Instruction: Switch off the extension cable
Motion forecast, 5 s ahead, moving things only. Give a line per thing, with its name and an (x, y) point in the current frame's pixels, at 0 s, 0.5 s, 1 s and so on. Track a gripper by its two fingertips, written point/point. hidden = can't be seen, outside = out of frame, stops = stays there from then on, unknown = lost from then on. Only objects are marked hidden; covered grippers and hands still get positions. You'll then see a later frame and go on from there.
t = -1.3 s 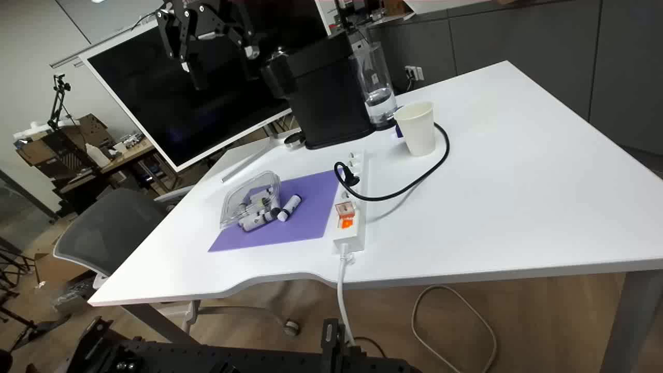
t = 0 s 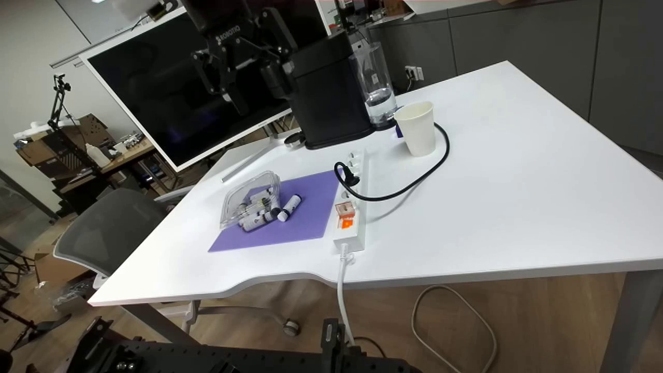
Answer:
gripper: (294, 91)/(249, 112) (330, 137)/(287, 156) (336, 191)/(307, 198) (335, 209)/(330, 210) (334, 214)/(333, 215) (336, 213)/(336, 213) (337, 214)/(336, 215) (340, 219)/(340, 219) stops

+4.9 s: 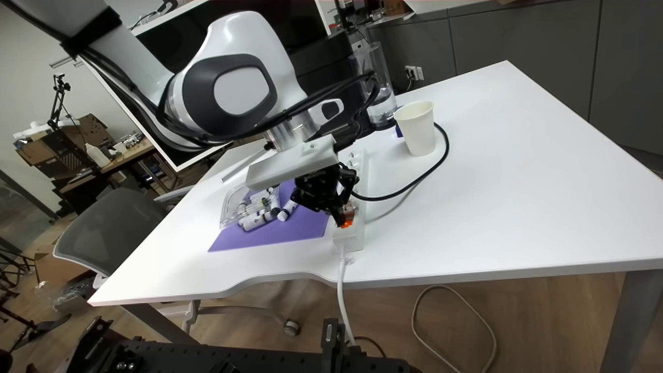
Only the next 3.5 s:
gripper: (344, 222)/(344, 222) (345, 221)/(344, 221) (346, 222)/(346, 222) (353, 223)/(352, 223) (351, 222)/(350, 223) (328, 200)/(328, 201) (302, 158)/(291, 162) (297, 137)/(265, 148)

